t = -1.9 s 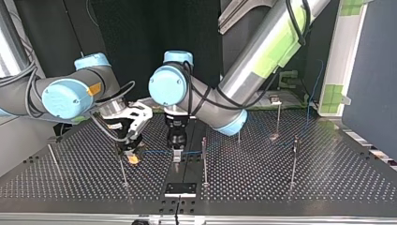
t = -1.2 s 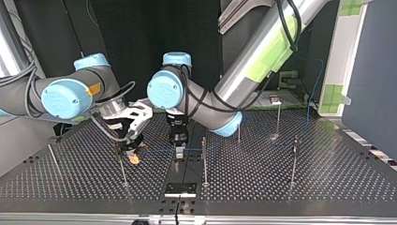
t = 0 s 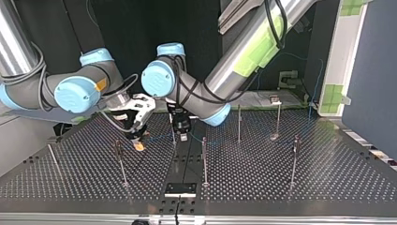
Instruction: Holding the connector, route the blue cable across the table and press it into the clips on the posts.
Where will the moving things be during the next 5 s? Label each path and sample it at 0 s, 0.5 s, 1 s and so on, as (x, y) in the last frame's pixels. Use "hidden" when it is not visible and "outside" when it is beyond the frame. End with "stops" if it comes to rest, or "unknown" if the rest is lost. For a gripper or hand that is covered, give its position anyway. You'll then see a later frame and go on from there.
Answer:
blue cable with connector: (255, 120) (251, 117) (247, 116) (243, 117) (239, 120) (235, 121) (232, 123) (228, 125) stops
robot's left gripper: (184, 139) (186, 129) (185, 115) (184, 103) (182, 110) (186, 119) (192, 123) (188, 134) (189, 126) (187, 125) (184, 112)
robot's right gripper: (144, 141) (145, 124) (146, 111) (150, 105) (149, 108) (146, 111) (139, 119) (133, 121) stops

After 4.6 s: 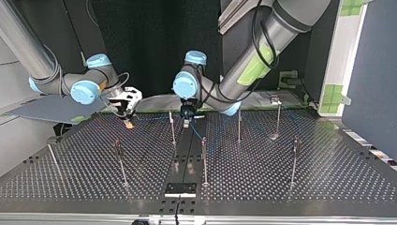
robot's left gripper: (186, 122) (182, 110) (162, 104) (158, 104) (151, 110) (155, 109) (154, 113) (154, 118) (156, 119) (155, 119) (152, 121)

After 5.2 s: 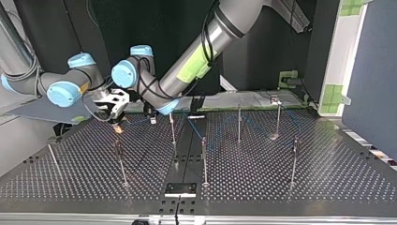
blue cable with connector: (218, 124) (215, 126) (211, 127) (209, 129) stops
robot's left gripper: (154, 123) (146, 126) (135, 131) (133, 137) (138, 150) (145, 156) (141, 152) (139, 147) (142, 141) (132, 133) (128, 131)
robot's right gripper: (123, 125) (110, 133) (96, 141) (93, 143) (91, 145) (89, 149) (85, 149) (85, 149) (86, 149) stops

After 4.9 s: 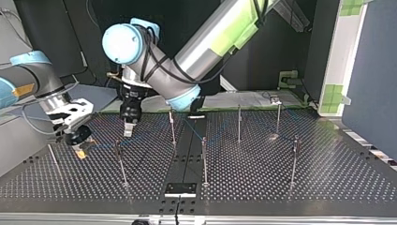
robot's left gripper: (128, 131) (129, 132) (126, 118) (136, 111) (150, 100) (162, 87) (177, 82) (201, 86) (213, 77) (220, 66) (227, 55)

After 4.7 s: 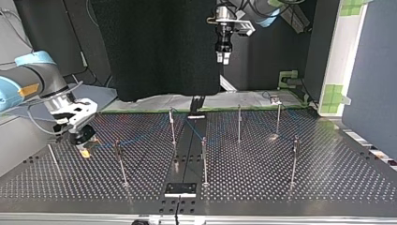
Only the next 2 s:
robot's left gripper: (223, 62) (228, 54) stops

